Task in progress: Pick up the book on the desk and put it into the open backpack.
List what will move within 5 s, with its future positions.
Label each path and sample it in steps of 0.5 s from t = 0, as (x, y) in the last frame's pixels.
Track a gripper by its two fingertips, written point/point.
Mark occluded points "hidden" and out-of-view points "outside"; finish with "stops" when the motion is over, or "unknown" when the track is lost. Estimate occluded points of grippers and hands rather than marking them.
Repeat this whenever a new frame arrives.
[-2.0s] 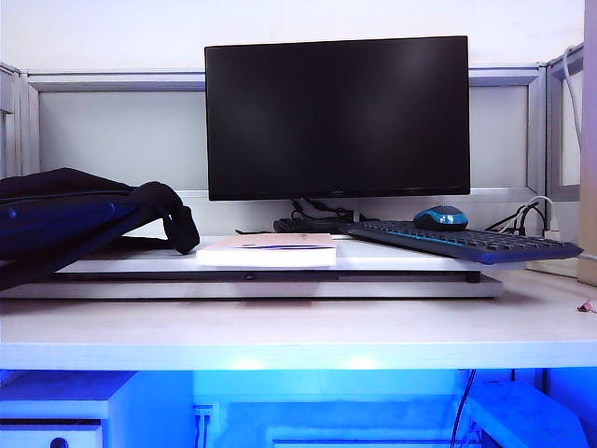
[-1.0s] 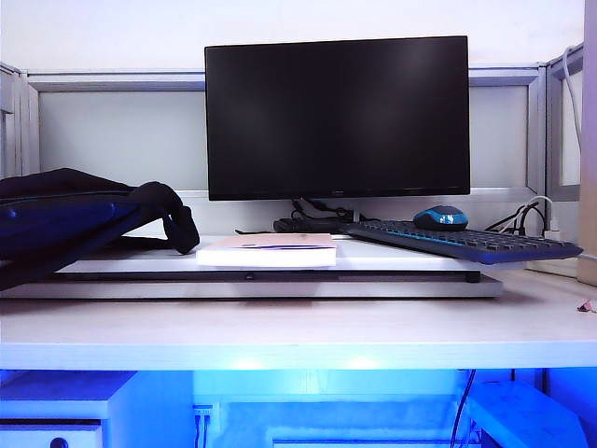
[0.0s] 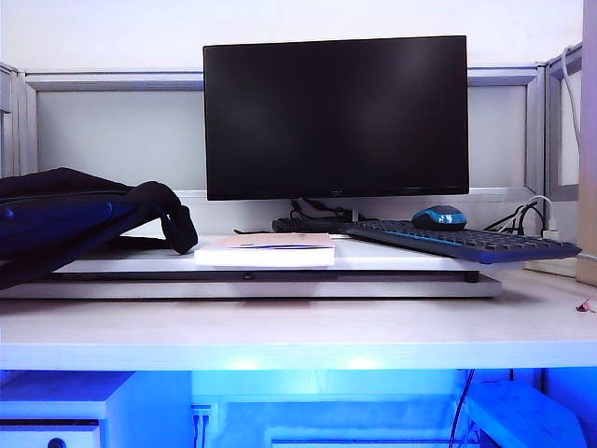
pink-covered book: (268, 249) (268, 249) (268, 249) (268, 249) (268, 249) (267, 249) (266, 248) (264, 247) (260, 246) stops
robot's left gripper: outside outside outside outside outside outside outside outside outside/(33, 26) outside/(8, 82) (35, 137)/(89, 137)
robot's right gripper: outside outside (347, 13)/(365, 107) (335, 172)/(352, 247) (327, 220)/(344, 292) (317, 211)/(331, 279) (311, 226)/(319, 264) (313, 241)/(315, 252) (308, 237)/(311, 248) stops

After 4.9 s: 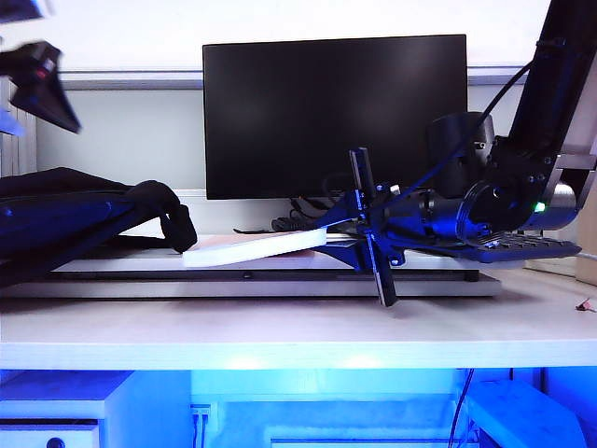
pink-covered book: (257, 245) (255, 244) (254, 244) (254, 244) (254, 243) (253, 239) (252, 232) (243, 185) (243, 124) (217, 88) (205, 110)
black backpack: (71, 218) (71, 218) (71, 218) (72, 222) (73, 228) (72, 218) (71, 194) (71, 163) stops
robot's left gripper: (20, 133)/(77, 128) (24, 162)/(78, 173) (12, 178)/(68, 195) (20, 188)/(74, 205) (34, 202)/(82, 224) (27, 196)/(46, 207) (29, 160)/(32, 162) (10, 99)/(13, 101) (1, 100)/(4, 102) (2, 97)/(5, 98) (1, 91)/(4, 93)
robot's right gripper: (305, 234)/(307, 246) (304, 229)/(306, 241) (302, 227)/(304, 239) (302, 227)/(304, 239) (302, 226)/(304, 238) (301, 221)/(303, 233) (300, 213)/(302, 225) (286, 154)/(287, 166) (285, 85)/(285, 97) (262, 42)/(263, 55) (244, 66)/(246, 79)

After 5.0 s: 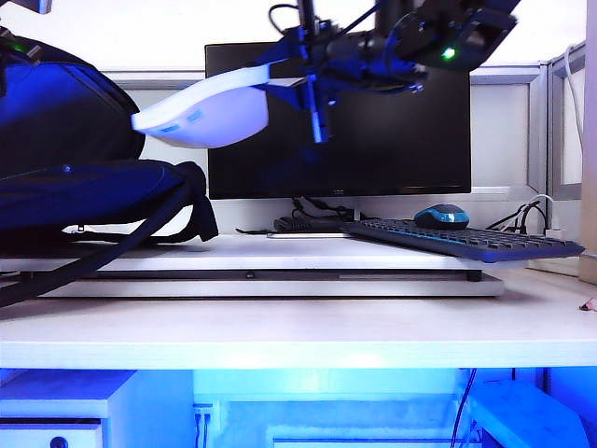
pink-covered book: (205, 110) (165, 111) (125, 144) (85, 167) (79, 173) hidden hidden hidden hidden hidden hidden
black backpack: (72, 161) (73, 160) (73, 161) (74, 163) (74, 164) (75, 167) (78, 171) (82, 188) (86, 204) stops
robot's left gripper: (1, 91)/(4, 93) (2, 87)/(6, 88) (3, 88)/(6, 89) (3, 87)/(7, 88) (3, 87)/(7, 88) (3, 87)/(7, 88) (29, 88)/(33, 88) (78, 92)/(97, 95) (60, 102)/(106, 106) (94, 103)/(135, 100) outside
robot's right gripper: (243, 67)/(246, 79) (200, 71)/(203, 82) (158, 129)/(161, 140) (111, 136)/(115, 147) (114, 146)/(119, 161) (105, 104)/(124, 168) (159, 56)/(184, 114) (206, 43)/(246, 88) (212, 51)/(253, 93) (239, 55)/(281, 90) (284, 26)/(330, 51)

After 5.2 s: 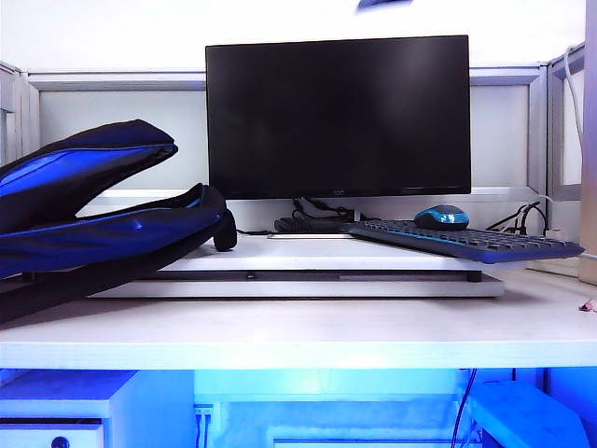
robot's right gripper: outside/(351, 13) outside outside outside outside outside outside outside outside outside outside

